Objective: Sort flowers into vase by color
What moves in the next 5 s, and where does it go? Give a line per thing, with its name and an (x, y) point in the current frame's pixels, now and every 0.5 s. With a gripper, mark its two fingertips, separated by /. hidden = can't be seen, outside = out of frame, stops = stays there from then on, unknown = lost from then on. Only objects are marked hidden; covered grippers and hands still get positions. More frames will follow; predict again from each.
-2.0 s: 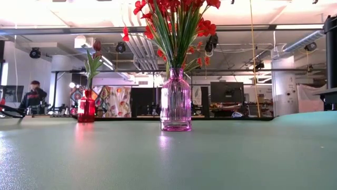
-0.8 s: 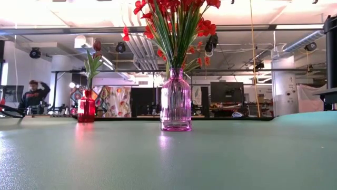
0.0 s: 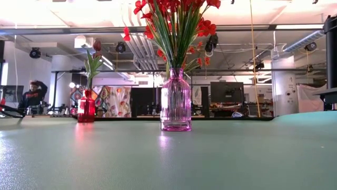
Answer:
robot's left gripper: outside outside outside (119, 13)/(119, 9) (134, 40)/(135, 39) (141, 55)/(143, 54) (152, 73)/(157, 71) (157, 85)/(162, 82) (160, 91)/(166, 86) (164, 93)/(170, 87) (164, 93)/(170, 88)
robot's right gripper: outside outside (182, 2)/(182, 2) outside outside (198, 20)/(198, 20) (197, 21)/(197, 21) (197, 22)/(197, 22) (197, 20)/(197, 20) (196, 20)/(197, 20) (193, 16)/(193, 16)

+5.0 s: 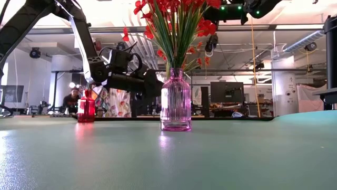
orange flower bunch: (181, 60) (181, 60) (176, 63) (174, 62) (173, 62) (173, 63) (173, 63) stops
robot's right gripper: (193, 16)/(193, 16) (188, 22)/(188, 22) (180, 28)/(180, 29) (180, 26)/(181, 26) (176, 33)/(176, 34) (172, 40)/(172, 40) (170, 48)/(170, 48) (169, 52)/(169, 52) (169, 49)/(171, 51) (171, 48)/(172, 49) (171, 53)/(171, 53)

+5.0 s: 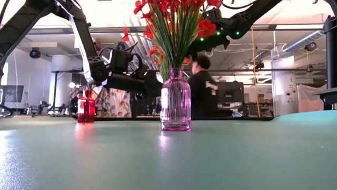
robot's left gripper: (165, 93)/(170, 89) (165, 93)/(170, 89) (165, 93)/(170, 89) (165, 93)/(170, 89) (164, 92)/(170, 87) (164, 93)/(169, 87) (162, 90)/(167, 85) (158, 85)/(163, 80) (152, 72)/(156, 67) (145, 56)/(150, 50) (128, 22)/(129, 11)
robot's right gripper: (171, 53)/(171, 53) (169, 59)/(169, 60) (169, 59)/(169, 60) (170, 51)/(172, 54) (173, 49)/(177, 53) (173, 50)/(178, 56) (174, 48)/(180, 55) (178, 43)/(183, 50) (183, 28)/(189, 35) (194, 6)/(197, 15) outside

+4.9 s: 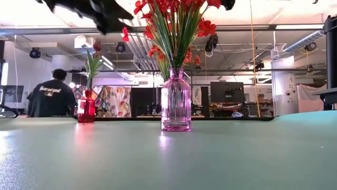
robot's left gripper: (134, 30)/(136, 22) outside outside outside outside outside (74, 26)/(68, 23) (73, 22)/(67, 18) stops
robot's right gripper: outside outside/(220, 2) outside/(221, 14) outside/(229, 15) outside/(237, 16) (254, 3)/(242, 20) (267, 6)/(252, 23) outside/(265, 16) (277, 41)/(260, 49) (278, 43)/(260, 52) (278, 43)/(260, 53)

